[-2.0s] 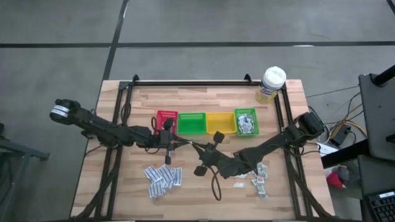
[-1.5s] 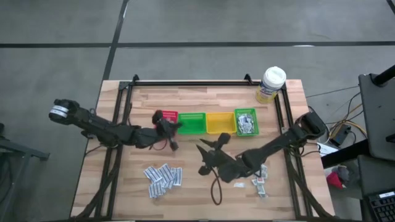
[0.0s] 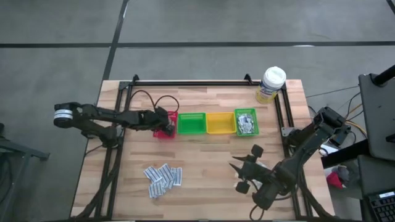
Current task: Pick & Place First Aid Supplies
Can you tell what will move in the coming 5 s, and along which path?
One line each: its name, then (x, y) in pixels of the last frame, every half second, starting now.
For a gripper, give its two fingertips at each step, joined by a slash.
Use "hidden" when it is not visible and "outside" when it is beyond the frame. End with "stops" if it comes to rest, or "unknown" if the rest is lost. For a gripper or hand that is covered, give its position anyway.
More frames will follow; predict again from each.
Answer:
robot's right gripper: (230, 163)/(233, 157) (231, 166)/(233, 160) (240, 171)/(241, 166) (249, 169)/(250, 164) (249, 163)/(251, 160) (248, 164)/(250, 161) (248, 161)/(250, 158) (247, 162)/(248, 159) stops

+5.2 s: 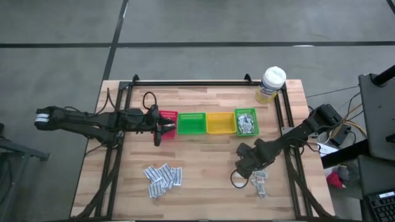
small clear bandage packet: hidden (225, 155) (207, 152) (204, 152) (204, 151) (204, 151) (203, 150) (202, 149) (201, 149) hidden hidden
robot's left gripper: (173, 121)/(174, 126) (174, 126)/(174, 131) (187, 140)/(185, 145) (199, 147)/(198, 152) (203, 149)/(203, 154) (202, 147)/(202, 152) (203, 146)/(203, 151) (202, 148)/(202, 148) (197, 145)/(197, 145) (176, 122)/(176, 122) (167, 121)/(167, 121)
robot's right gripper: (247, 159)/(247, 159) (227, 153)/(227, 153) (209, 150)/(209, 150) (205, 151)/(205, 151) (206, 150)/(206, 150) (206, 149)/(206, 149) (205, 148)/(205, 148) (204, 149)/(204, 149) (207, 153)/(207, 152) (223, 161)/(224, 157) (225, 164)/(226, 162)

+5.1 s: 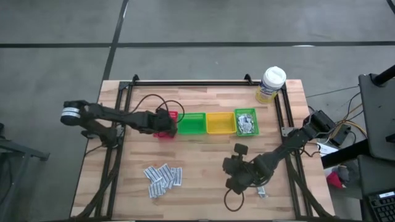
robot's left gripper: (167, 122)/(167, 122) (168, 123)/(168, 123) (166, 122)/(169, 124) (170, 115)/(172, 119) (167, 126)/(168, 131) (165, 130)/(165, 136) (165, 130)/(165, 136) (165, 131)/(165, 136) (165, 131)/(165, 136) (165, 131)/(165, 136) (170, 135)/(170, 140)
robot's right gripper: (225, 164)/(226, 162) (225, 165)/(226, 161) (225, 164)/(225, 162) (233, 173)/(233, 170) (241, 177)/(241, 174) (240, 175)/(239, 170) (236, 174)/(236, 170) (236, 175)/(236, 171) (236, 173)/(236, 172) (233, 172)/(233, 171) (208, 164)/(208, 164)

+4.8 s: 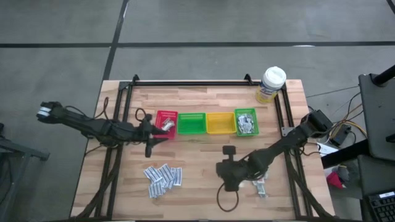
small clear bandage packet: hidden (201, 148) (202, 141) (201, 138) (201, 138) (199, 138) (195, 139) (195, 139) (195, 139) (195, 137) (187, 129)
robot's left gripper: (166, 132)/(167, 137) (177, 136)/(177, 141) (187, 138)/(187, 143) (196, 140)/(197, 145) (199, 137)/(199, 142) (199, 137)/(199, 142) (198, 137)/(199, 142) (198, 137)/(199, 140) (199, 138)/(199, 138) (197, 137)/(197, 137) (189, 128)/(189, 128)
robot's right gripper: (219, 168)/(219, 168) (203, 148)/(203, 148) (205, 141)/(205, 141) (203, 138)/(203, 137) (203, 138)/(203, 138) (200, 138)/(200, 138) (196, 138)/(196, 138) (196, 139)/(196, 139) (196, 139)/(196, 139) (195, 142)/(196, 140) (208, 148)/(211, 144)

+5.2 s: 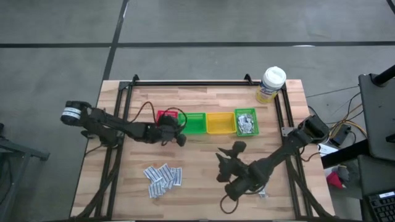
small clear bandage packet: (183, 126) (170, 122) (170, 124) hidden hidden hidden hidden (170, 124) stops
robot's left gripper: (186, 126)/(186, 126) (170, 121)/(170, 121) (168, 125)/(168, 125) (168, 124)/(168, 124) (169, 125)/(169, 125) (169, 126)/(171, 127) (168, 123)/(172, 125) (167, 121)/(170, 123) (178, 127)/(179, 132) (178, 130)/(178, 136) (178, 131)/(178, 137)
robot's right gripper: (216, 152)/(218, 148) (227, 155)/(229, 151) (234, 160)/(235, 158) (238, 163)/(239, 161) (238, 163)/(239, 161) (238, 164)/(239, 161) (238, 164)/(239, 162) (242, 171)/(242, 169) (244, 170)/(245, 168) (250, 168)/(251, 166) (249, 171)/(250, 169)

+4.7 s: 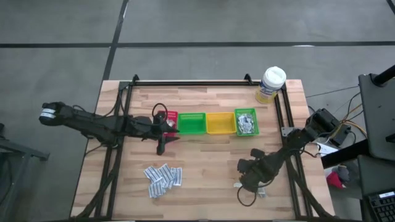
robot's left gripper: (178, 130)/(178, 136) (178, 131)/(178, 137) (178, 131)/(178, 137) (178, 131)/(178, 137) (178, 131)/(178, 137) (178, 131)/(178, 137) (178, 131)/(178, 137) (178, 130)/(179, 136) (178, 130)/(179, 136) (178, 130)/(179, 136) (180, 139)/(178, 146)
robot's right gripper: (247, 172)/(248, 170) (249, 171)/(249, 169) (247, 173)/(247, 171) (245, 174)/(246, 172) (245, 174)/(246, 172) (244, 173)/(244, 171) (246, 171)/(247, 168) (247, 172)/(247, 168) (247, 170)/(247, 169) (248, 172)/(248, 172) (222, 178)/(222, 178)

